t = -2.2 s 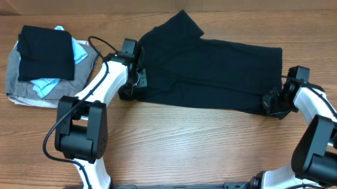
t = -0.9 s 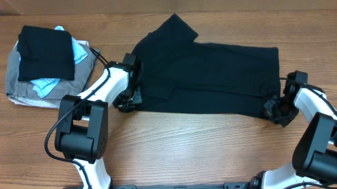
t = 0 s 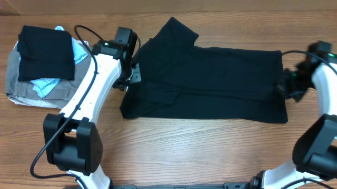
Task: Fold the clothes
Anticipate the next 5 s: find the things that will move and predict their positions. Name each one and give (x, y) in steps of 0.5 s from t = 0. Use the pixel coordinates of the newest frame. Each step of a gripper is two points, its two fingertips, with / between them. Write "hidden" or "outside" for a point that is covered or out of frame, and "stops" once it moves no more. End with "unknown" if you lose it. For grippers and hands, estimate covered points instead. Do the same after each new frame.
robot's left gripper: (128, 83)/(128, 82) (117, 79)/(120, 78) (102, 83)/(126, 74) (102, 82)/(126, 74) (102, 82)/(126, 74) (102, 82)/(126, 74) (102, 82)/(126, 74) (102, 82)/(126, 74) (102, 82)/(126, 74) (102, 82)/(126, 74) (104, 79)/(128, 70)
robot's right gripper: (270, 92)/(271, 94) (213, 98)/(214, 98) (200, 103)/(200, 103) (197, 98)/(197, 98) (199, 90)/(200, 90) (204, 86)/(206, 86) (223, 94)/(223, 94) (235, 92)/(235, 92) (246, 87)/(249, 88) (229, 89)/(232, 89) (173, 99)/(181, 95)

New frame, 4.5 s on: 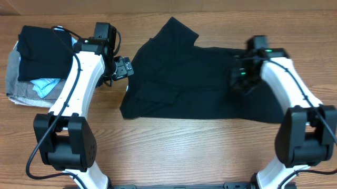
robot's left gripper: (102, 82)/(126, 74) (104, 78)/(128, 69) (95, 74)/(119, 64) (77, 77)/(100, 64) stops
robot's right gripper: (225, 89)/(228, 90) (171, 100)/(179, 95) (160, 101)/(168, 94) (158, 104)/(166, 96) (156, 105)/(164, 97) (159, 105)/(163, 100) (160, 102)/(160, 101) (157, 105)/(162, 100) (155, 107)/(160, 102) (154, 104)/(160, 99) (154, 105)/(160, 98)

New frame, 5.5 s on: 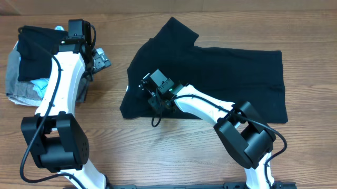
robot's right gripper: (153, 105)/(161, 98) (155, 104)/(160, 99) (157, 101)/(157, 101) (156, 93)/(156, 93) (165, 77)/(165, 77) (165, 65)/(171, 61) (173, 80)/(184, 73) (167, 84)/(178, 76) (176, 75)/(177, 75) (178, 73)/(183, 70) (189, 57)/(205, 55)

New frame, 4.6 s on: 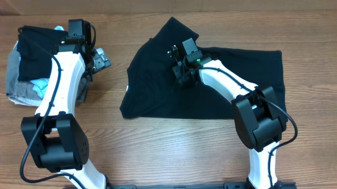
robot's left gripper: (77, 78)/(100, 65) (77, 78)/(100, 65) (77, 78)/(100, 65) (77, 78)/(100, 65) (77, 78)/(100, 65) (77, 78)/(100, 65) (79, 77)/(101, 64) (126, 56)/(150, 51) (149, 36)/(174, 36) (162, 47)/(167, 47) (161, 62)/(163, 62)
robot's right gripper: (175, 75)/(185, 69) (197, 52)/(213, 51) (189, 63)/(190, 63) (179, 85)/(180, 85) (188, 82)/(189, 82) (236, 50)/(250, 55) (285, 56)/(307, 73) stops

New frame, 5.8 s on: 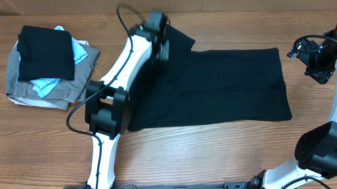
robot's left gripper: (153, 50)/(164, 50) outside (162, 32)/(175, 35) (148, 38)/(160, 40) (136, 34)/(155, 34) (141, 25)/(157, 25) (145, 34)/(154, 34) (154, 33)/(154, 33) (153, 31)/(153, 31) (152, 34)/(153, 34) (152, 35)/(153, 35)
robot's right gripper: (287, 56)/(309, 74) (287, 56)/(309, 74) (287, 56)/(309, 74) (287, 56)/(309, 74) (287, 56)/(309, 73) (287, 56)/(309, 74) (287, 56)/(309, 74) (287, 56)/(309, 74) (287, 56)/(309, 74) (290, 46)/(310, 63) (270, 39)/(288, 47)

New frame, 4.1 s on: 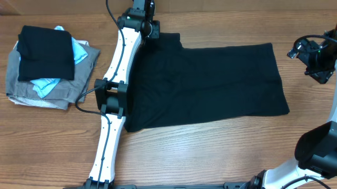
black T-shirt: (200, 82) (200, 82) (200, 82) (200, 82) (200, 82) (200, 82) (200, 82) (200, 84) (201, 89) (201, 97) (201, 100)
robot's left gripper: (153, 32)/(153, 32) (153, 34)/(153, 34) (152, 35)/(153, 35) (152, 35)/(153, 35) (152, 36)/(153, 36) (152, 36)/(153, 36) (152, 41)/(152, 41) (148, 35)/(148, 35) (150, 51)/(150, 51) (149, 75)/(149, 75) (150, 87)/(150, 87)
robot's right gripper: (287, 55)/(309, 73) (292, 45)/(308, 57) (266, 40)/(284, 47) (260, 43)/(275, 44) (256, 49)/(273, 49) (258, 50)/(270, 50) (263, 52)/(263, 52) (267, 48)/(267, 48) (279, 66)/(279, 66) (281, 79)/(282, 79) (283, 89)/(283, 89)

